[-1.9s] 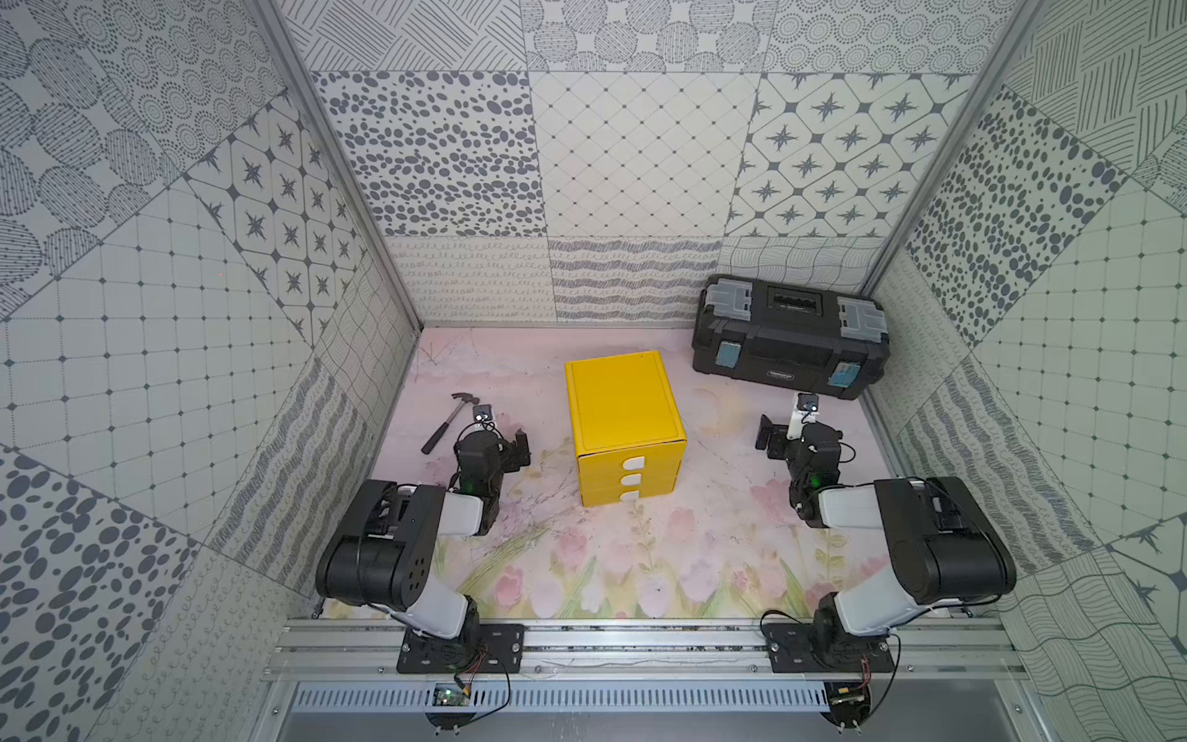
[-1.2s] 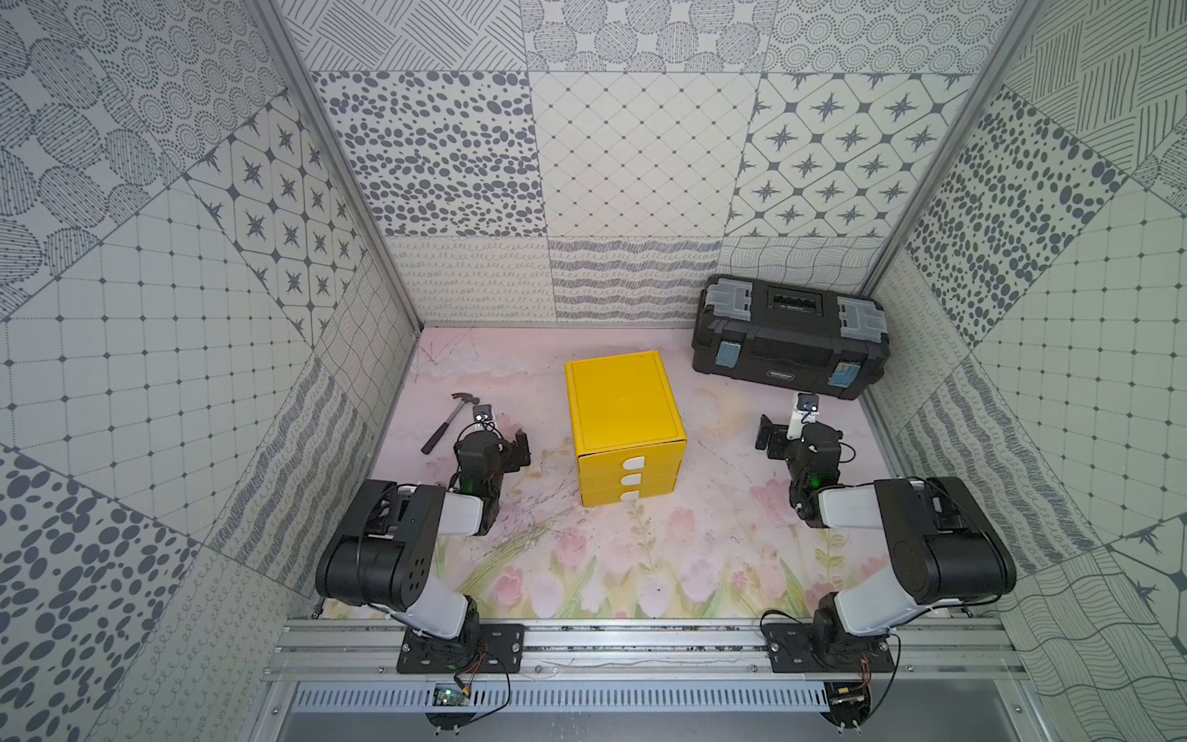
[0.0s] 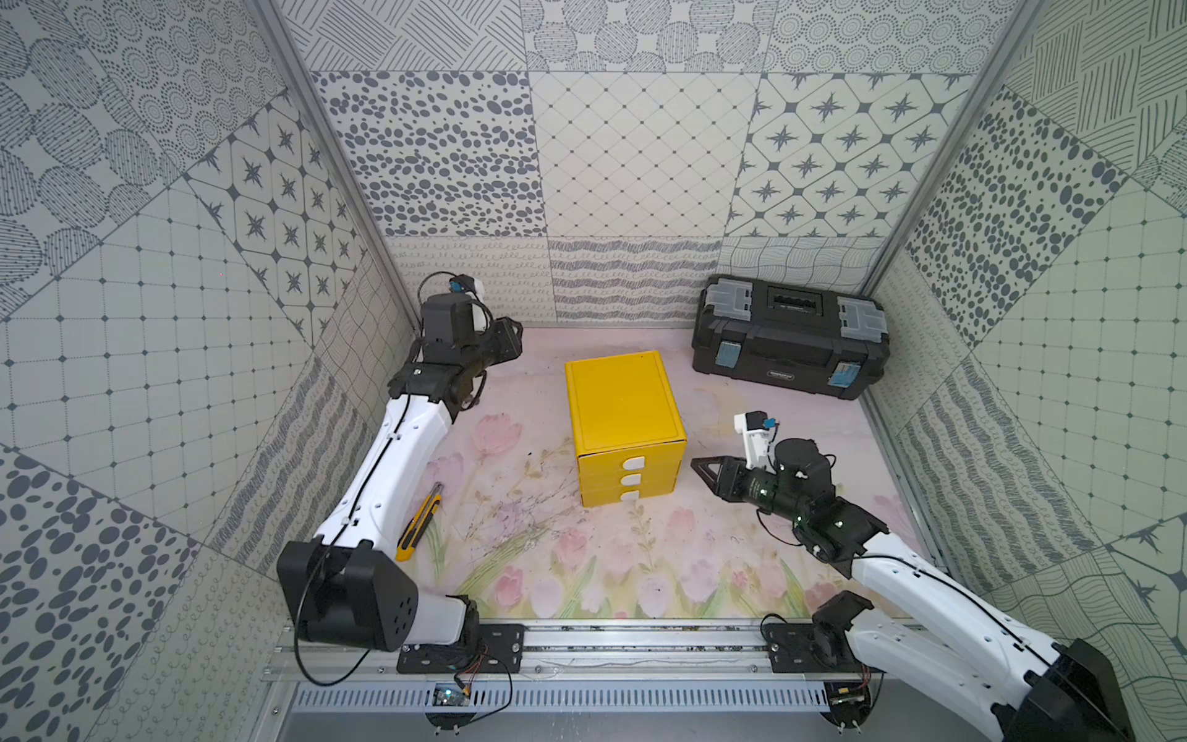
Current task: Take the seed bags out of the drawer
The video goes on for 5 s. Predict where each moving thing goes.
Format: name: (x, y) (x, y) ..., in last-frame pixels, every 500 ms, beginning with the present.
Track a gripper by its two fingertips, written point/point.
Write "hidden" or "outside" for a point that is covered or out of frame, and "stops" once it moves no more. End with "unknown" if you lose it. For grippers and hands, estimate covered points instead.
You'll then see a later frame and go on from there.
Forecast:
yellow drawer cabinet: (625, 427) (625, 427) (629, 431) (618, 441) (599, 450) (592, 447) (592, 447) (592, 447) (590, 443) (592, 427) (601, 410)
yellow drawer: (625, 414) (625, 414) (629, 418) (619, 428) (601, 437) (593, 434) (593, 434) (593, 434) (592, 430) (594, 413) (603, 395)
left gripper: (521, 325)/(508, 317) (573, 343)/(564, 334) (578, 356)/(570, 348) (567, 390)/(559, 381) (543, 420)/(535, 411) (532, 409)/(525, 400) (532, 406)/(525, 397) (532, 407)/(525, 398) (534, 402)/(526, 393) (539, 390)/(532, 381) (545, 384)/(538, 375)
right gripper: (692, 464)/(703, 456) (670, 506)/(679, 497) (667, 487)/(675, 477) (666, 469)/(671, 457) (660, 453)/(664, 439) (655, 445)/(660, 433) (669, 463)/(676, 454) (650, 489)/(659, 479) (631, 499)/(642, 488) (622, 479)/(635, 469) (631, 454)/(644, 445)

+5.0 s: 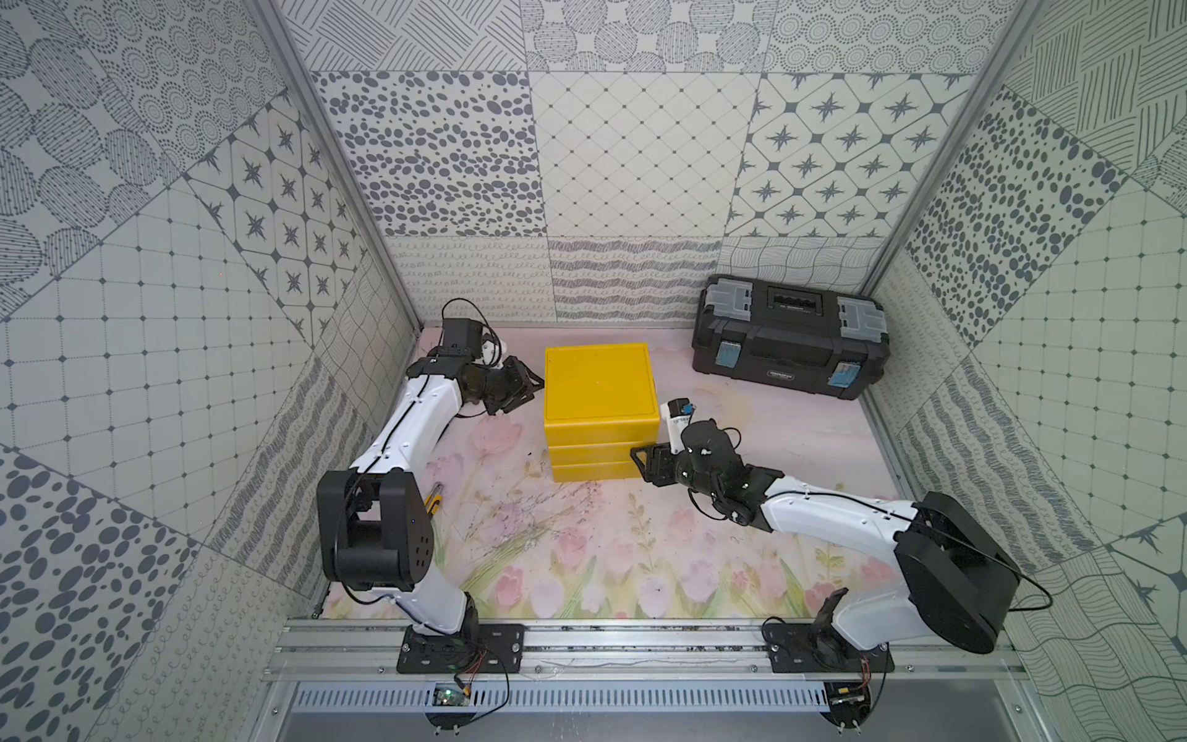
yellow drawer: (603, 395) (603, 395) (603, 395) (603, 395) (603, 395) (606, 395) (624, 395) (640, 394) (655, 394) (668, 393) (668, 393)
right gripper: (631, 454)/(644, 445) (653, 451)/(670, 443) (695, 393)/(709, 384) (668, 387)/(678, 378) (653, 384)/(660, 377) (658, 385)/(660, 381) (676, 386)/(678, 381) (691, 380)/(694, 375) (706, 374)/(709, 369) (712, 371)/(715, 364) (683, 379)/(684, 365)

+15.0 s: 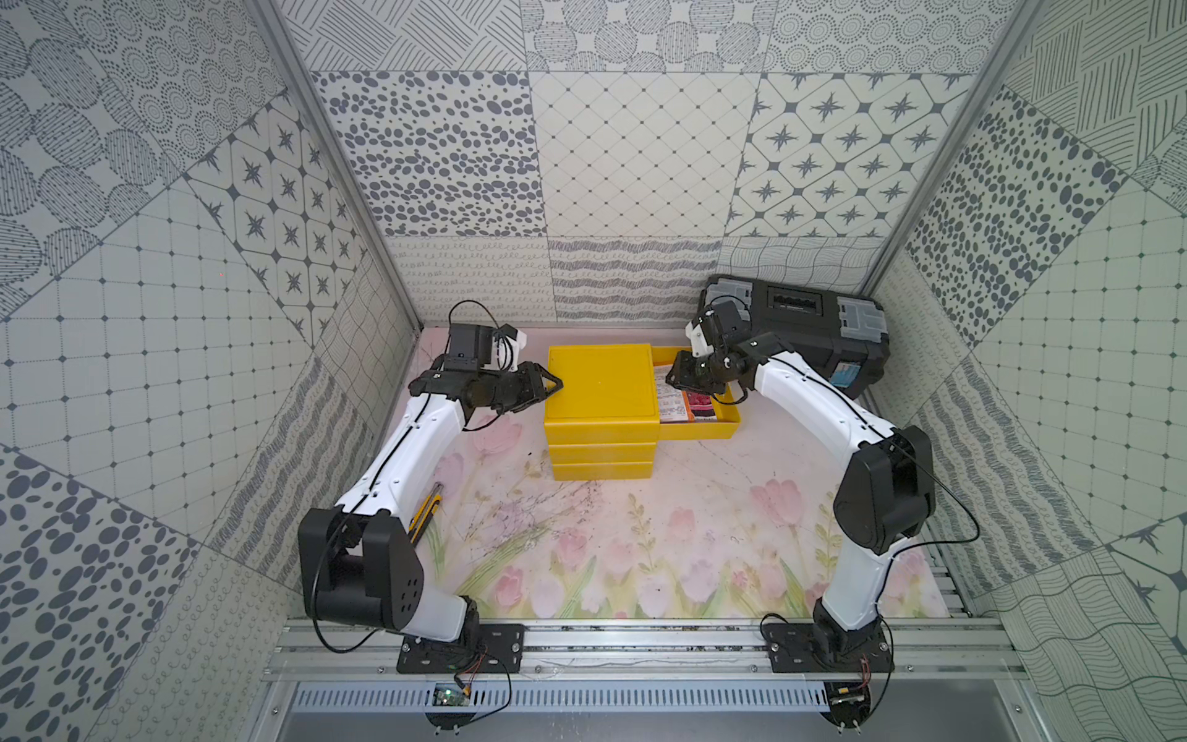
orange and white seed bag: (668, 395) (666, 393) (692, 375) (784, 363) (760, 426) (745, 444) stops
right gripper: (668, 384)/(670, 377) (673, 380)/(675, 375) (709, 352)/(710, 347) (808, 348)/(810, 342) (778, 406)/(780, 401) (757, 424)/(761, 416) (763, 410)/(766, 395) (715, 386)/(715, 369) (686, 386)/(684, 367) (669, 390)/(667, 371) (660, 384)/(659, 367)

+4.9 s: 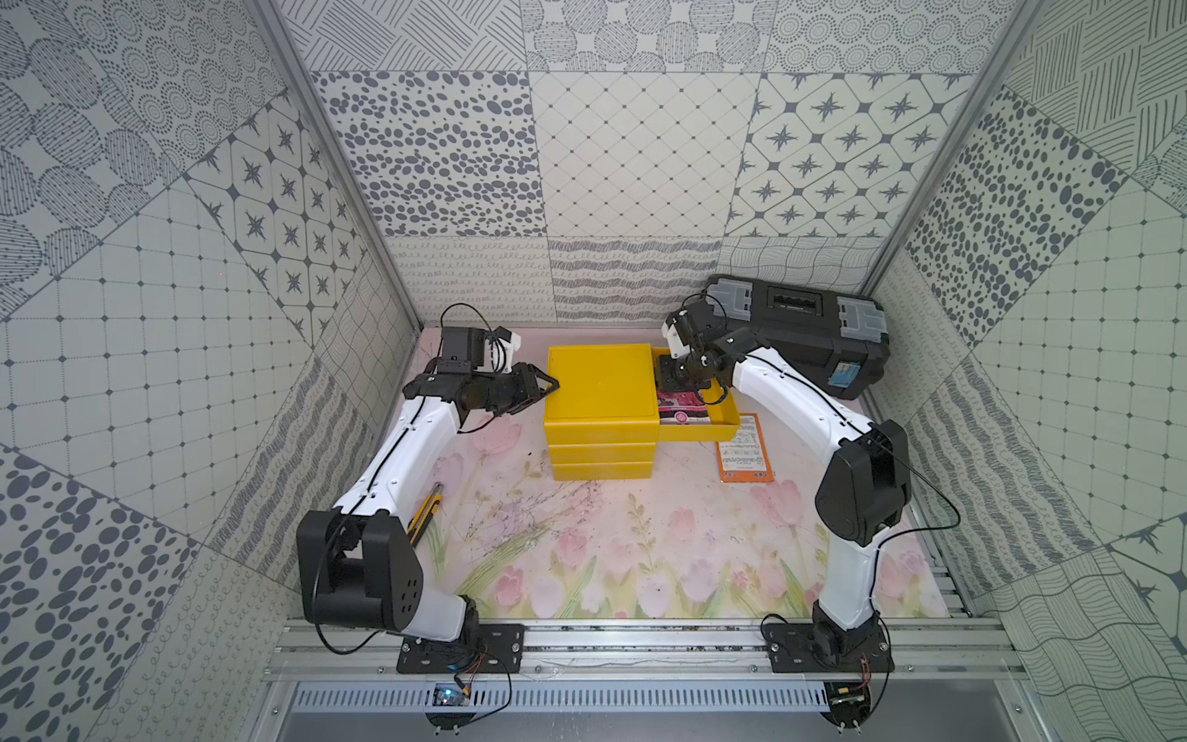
pink flower seed bag: (679, 395) (679, 395) (679, 395) (674, 395) (669, 395) (658, 395) (658, 393) (665, 388) (675, 384) (731, 365) (772, 384)
right gripper: (660, 388)/(658, 369) (660, 373)/(662, 360) (675, 388)/(673, 371) (668, 387)/(667, 371) (662, 386)/(662, 371) (666, 384)/(666, 375) (673, 378)/(674, 372) (676, 366)/(678, 360) (688, 358)/(690, 352) (756, 339)/(758, 334) (801, 360)/(802, 355)

